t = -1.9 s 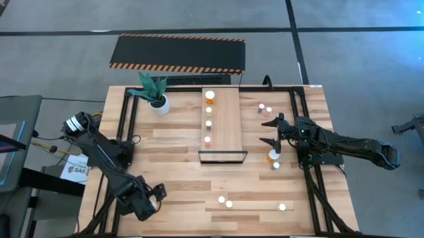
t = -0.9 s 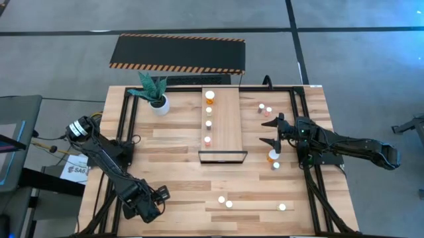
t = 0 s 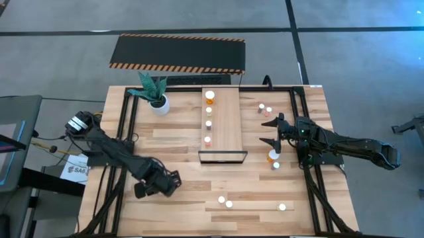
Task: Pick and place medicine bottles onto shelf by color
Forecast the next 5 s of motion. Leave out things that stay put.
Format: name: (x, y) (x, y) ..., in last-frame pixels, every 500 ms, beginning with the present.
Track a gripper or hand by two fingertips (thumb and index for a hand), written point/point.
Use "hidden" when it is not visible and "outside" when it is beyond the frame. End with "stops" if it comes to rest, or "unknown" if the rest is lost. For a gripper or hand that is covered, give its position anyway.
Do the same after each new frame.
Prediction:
orange medicine bottle with white cap: hidden (168, 174) (173, 151) (182, 127) (198, 107) (217, 108) (224, 114) (225, 114) hidden hidden hidden
robot's left gripper: (161, 192)/(169, 189) (166, 175)/(174, 173) (169, 155)/(177, 153) (175, 127)/(183, 126) (192, 109)/(198, 110) (211, 109)/(217, 111) (218, 114)/(224, 118) (220, 117)/(226, 121) (218, 111)/(224, 112) (217, 110)/(223, 110) (218, 117)/(224, 117)

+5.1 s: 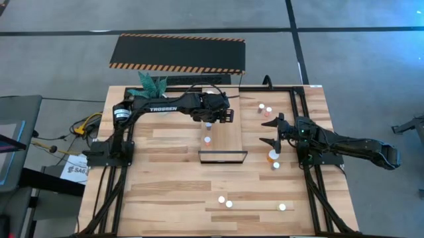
robot's left gripper: (217, 118)/(224, 118) (217, 122)/(224, 122) (216, 124)/(223, 124) (216, 128)/(223, 128) (217, 132)/(224, 132) (216, 132)/(224, 132) (217, 131)/(225, 130) (215, 131)/(226, 131) (208, 121)/(219, 123) (165, 110)/(172, 109) (165, 110)/(169, 111)

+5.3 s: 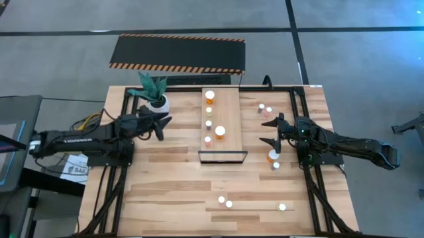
robot's left gripper: (169, 113)/(172, 116) (169, 119)/(171, 123) (171, 127)/(172, 131) (169, 124)/(171, 127) (165, 131)/(167, 134) (162, 134)/(164, 138) (162, 132)/(165, 135) (161, 128)/(163, 131) stops

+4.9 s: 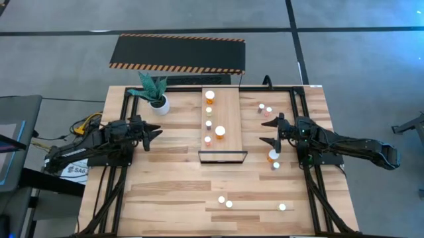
robot's right gripper: (259, 138)/(261, 124) (261, 128)/(262, 116) (264, 122)/(262, 117) (270, 110)/(267, 105) (255, 102)/(256, 101) (237, 116)/(245, 116) (233, 131)/(245, 132) (232, 135)/(246, 137) (225, 139)/(238, 131) (221, 135)/(231, 124) (216, 137)/(226, 125)

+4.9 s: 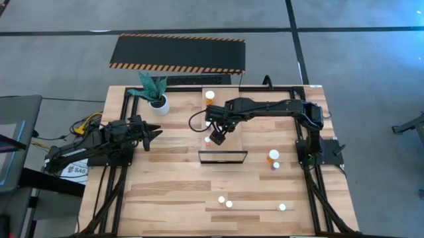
robot's right gripper: (217, 137)/(227, 125) (215, 137)/(224, 126) (214, 138)/(223, 128) (214, 139)/(222, 129) (215, 136)/(222, 128) (215, 135)/(221, 129) (216, 130)/(223, 124) (219, 115)/(226, 110) (220, 105)/(225, 99) stops

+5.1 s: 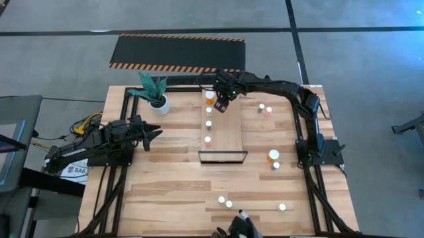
gloved hand: (218, 229)/(240, 212) (220, 231)/(246, 215) (217, 232)/(238, 214) (217, 228)/(237, 210) stops

